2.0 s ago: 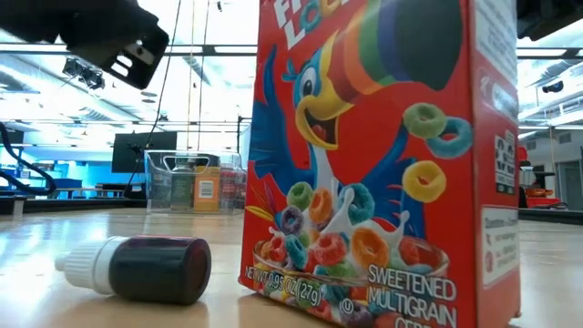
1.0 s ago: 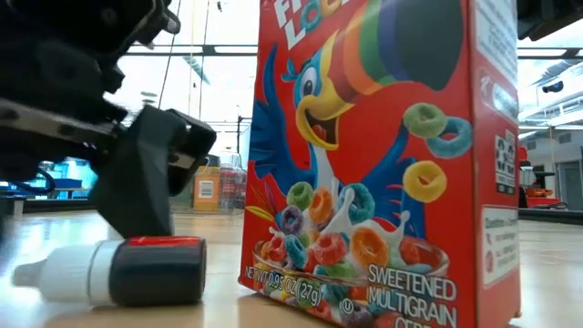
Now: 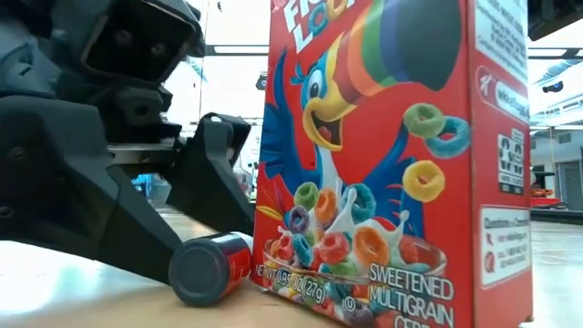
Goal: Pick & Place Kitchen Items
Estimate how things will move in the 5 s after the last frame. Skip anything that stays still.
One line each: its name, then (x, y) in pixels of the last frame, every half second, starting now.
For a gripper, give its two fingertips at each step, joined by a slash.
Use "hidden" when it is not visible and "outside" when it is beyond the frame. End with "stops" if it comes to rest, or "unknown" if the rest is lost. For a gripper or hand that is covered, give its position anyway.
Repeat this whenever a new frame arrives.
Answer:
small dark dropper bottle with red label: (215, 266) (231, 267) (247, 269) (261, 267) (266, 250) (259, 178) (271, 161) (288, 189) hidden hidden hidden
red Froot Loops cereal box: (395, 141) (439, 132) (483, 123) stops
robot's left gripper: (262, 252)/(203, 284) (283, 223)/(181, 265) (298, 245)/(203, 280) (272, 272)/(236, 285) (268, 273)/(246, 281) (231, 158)/(227, 164) (277, 156)/(277, 161) (287, 179)/(286, 185) (276, 130)/(275, 133) (222, 122)/(217, 122) (207, 138)/(201, 138)
robot's right gripper: outside outside outside outside outside outside outside outside/(331, 9) outside/(332, 14) outside outside

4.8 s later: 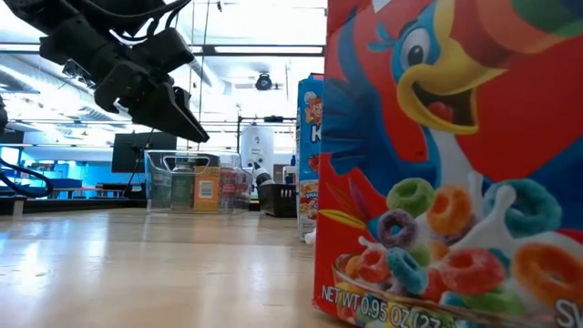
blue Rice Krispies cereal box: (344, 160) (344, 160) (344, 160) (344, 160) (338, 160) (316, 160) (311, 160) stops
small dark dropper bottle with white cap: (332, 238) (332, 238) (332, 238) (332, 238) hidden hidden hidden hidden hidden (317, 47) hidden
robot's left gripper: (208, 138)/(202, 138) (205, 140)/(199, 139) (206, 138)/(200, 138) (206, 138)/(199, 139) (206, 138)/(199, 138) (205, 138)/(198, 138) (205, 139)/(198, 138) (205, 139)/(198, 138) (203, 138)/(195, 136) (214, 124)/(206, 123) (213, 126)/(206, 124)
robot's right gripper: outside outside (414, 42)/(388, 72) (457, 155)/(425, 170) (400, 242)/(370, 227) (340, 203)/(328, 191) (367, 242)/(351, 229) (366, 234)/(362, 232) (332, 17)/(331, 22) (314, 89)/(316, 89) (323, 166)/(325, 166)

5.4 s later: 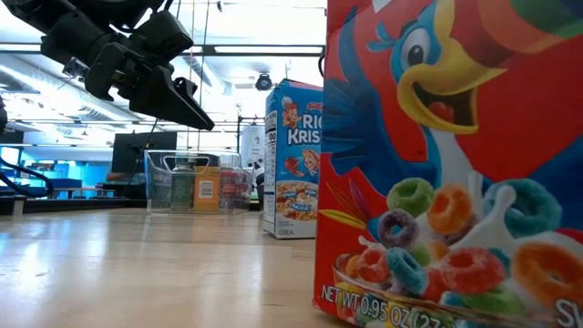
robot's left gripper: (213, 126)/(205, 124) (213, 126)/(205, 125) (207, 133)/(200, 131) (205, 135)/(198, 133) (205, 136)/(198, 134) (205, 136)/(198, 134) (206, 135)/(198, 134) (207, 135)/(201, 134) (212, 131)/(207, 130) stops
robot's right gripper: (315, 163)/(319, 163) (305, 136)/(312, 137) (282, 43)/(281, 56) (325, 106)/(329, 112) (316, 95)/(318, 99) (334, 128)/(337, 128) (349, 148)/(349, 149) (346, 113)/(347, 115) (368, 93)/(376, 93) (374, 143)/(383, 140) (375, 167)/(385, 164)

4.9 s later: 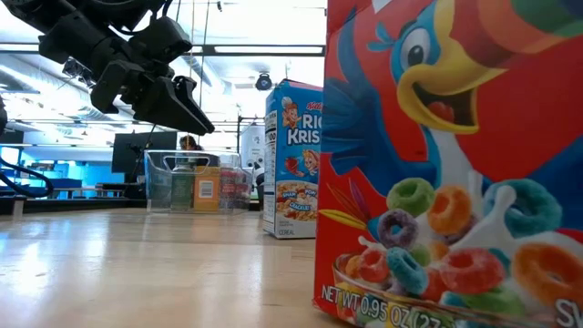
robot's left gripper: (213, 129)/(206, 131) (213, 129)/(206, 131) (215, 127)/(206, 131) (233, 92)/(227, 91) (232, 90)/(226, 86) (232, 90)/(226, 85) (231, 93)/(225, 88) (226, 103)/(219, 100) (225, 104)/(218, 101) (224, 106)/(217, 102) (222, 110)/(215, 105)
robot's right gripper: (374, 164)/(383, 162) (371, 160)/(386, 155) (344, 107)/(356, 109) outside/(321, 27) (299, 38)/(287, 67) (304, 90)/(292, 108) (304, 105)/(300, 114) (337, 64)/(340, 67) (391, 85)/(399, 83) (397, 125)/(406, 123) (398, 133)/(408, 132)

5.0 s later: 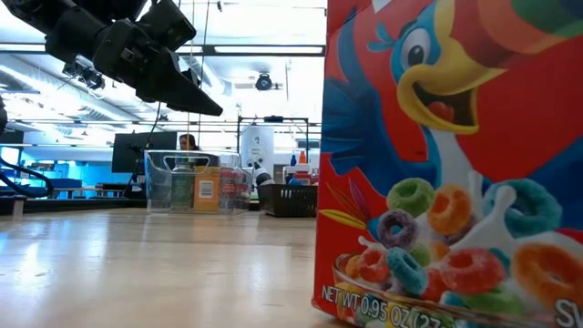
red Froot Loops cereal box: (483, 123) (483, 123) (483, 123) (483, 123) (483, 123) (483, 123) (483, 123) (483, 123) (480, 124) (476, 127) (503, 117)
robot's left gripper: (222, 110)/(215, 105) (221, 111)/(215, 106) (222, 110)/(215, 105) (222, 110)/(215, 106) (221, 110)/(215, 104) (224, 104)/(219, 97) (232, 89)/(227, 81) (229, 95)/(224, 87) stops
robot's right gripper: (398, 133)/(408, 132) (403, 155)/(413, 154) (402, 161)/(414, 161) (388, 142)/(406, 139) (327, 54)/(337, 67) outside outside outside outside outside outside

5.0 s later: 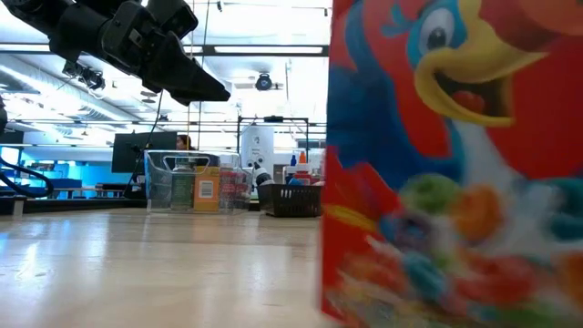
red Froot Loops cereal box: (503, 117) (508, 117) (496, 118) (429, 102) (377, 69) (382, 85) (373, 129) (354, 156) (357, 158) (367, 163) (371, 174)
robot's right gripper: outside outside outside outside outside (384, 45)/(384, 45) (370, 96)/(370, 96) (358, 125)/(359, 125) (362, 129)/(362, 129) (370, 133)/(370, 133) (374, 141)/(375, 141)

